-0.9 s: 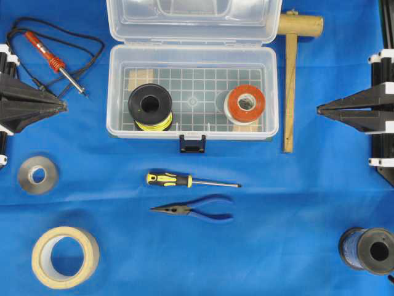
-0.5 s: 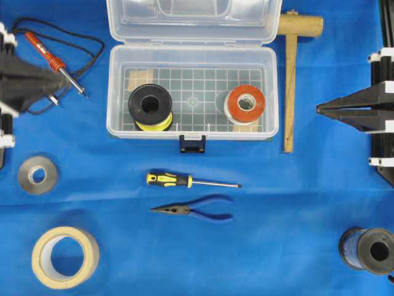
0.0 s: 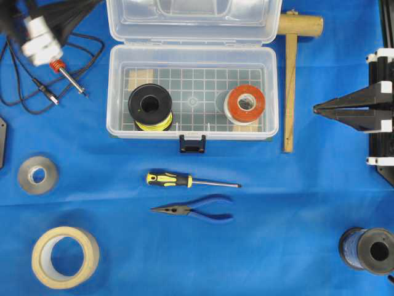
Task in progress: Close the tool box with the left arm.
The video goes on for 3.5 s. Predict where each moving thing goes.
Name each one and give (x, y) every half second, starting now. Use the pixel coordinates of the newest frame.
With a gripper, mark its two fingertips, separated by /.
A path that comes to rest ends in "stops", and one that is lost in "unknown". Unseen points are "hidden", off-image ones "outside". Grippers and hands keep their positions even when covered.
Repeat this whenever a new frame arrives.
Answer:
clear plastic toolbox lid: (194, 5) (194, 5) (194, 5) (194, 16) (195, 42) (196, 69) (195, 79) (194, 79)
left gripper: (103, 0)/(105, 0) outside outside outside outside (148, 102)/(147, 144) (118, 94)/(117, 137) (70, 80)/(69, 125)

